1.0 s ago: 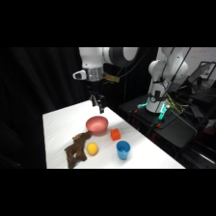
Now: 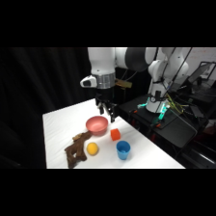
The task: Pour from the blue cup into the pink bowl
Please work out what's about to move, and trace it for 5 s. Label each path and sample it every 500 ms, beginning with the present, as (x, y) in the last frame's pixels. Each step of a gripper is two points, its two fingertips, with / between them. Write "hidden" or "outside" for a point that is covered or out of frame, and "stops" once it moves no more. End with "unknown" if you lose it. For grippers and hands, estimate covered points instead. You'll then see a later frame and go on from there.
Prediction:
blue plastic cup: (123, 150) (123, 150) (123, 150) (123, 150) (120, 146) (112, 137) (103, 127) (97, 116) (99, 111) (99, 108) (99, 105)
gripper: (102, 113)/(112, 121) (112, 125)/(127, 134) (122, 136)/(139, 146) (123, 146)/(139, 156) (120, 150)/(131, 158) (119, 152)/(121, 154) (109, 137)/(110, 138) (99, 118)/(100, 118) (101, 112)/(101, 112) (101, 106)/(102, 106) (102, 102)/(102, 101)

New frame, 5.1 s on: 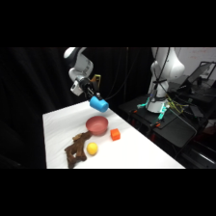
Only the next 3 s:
blue plastic cup: (99, 104) (93, 107) (96, 116) (101, 127) (106, 138) (106, 144) (105, 144)
gripper: (102, 101)/(102, 100) (95, 105)/(95, 105) (100, 118)/(100, 118) (114, 135)/(115, 135) (109, 143)/(110, 143) (108, 149)/(108, 149) (107, 148)/(108, 149)

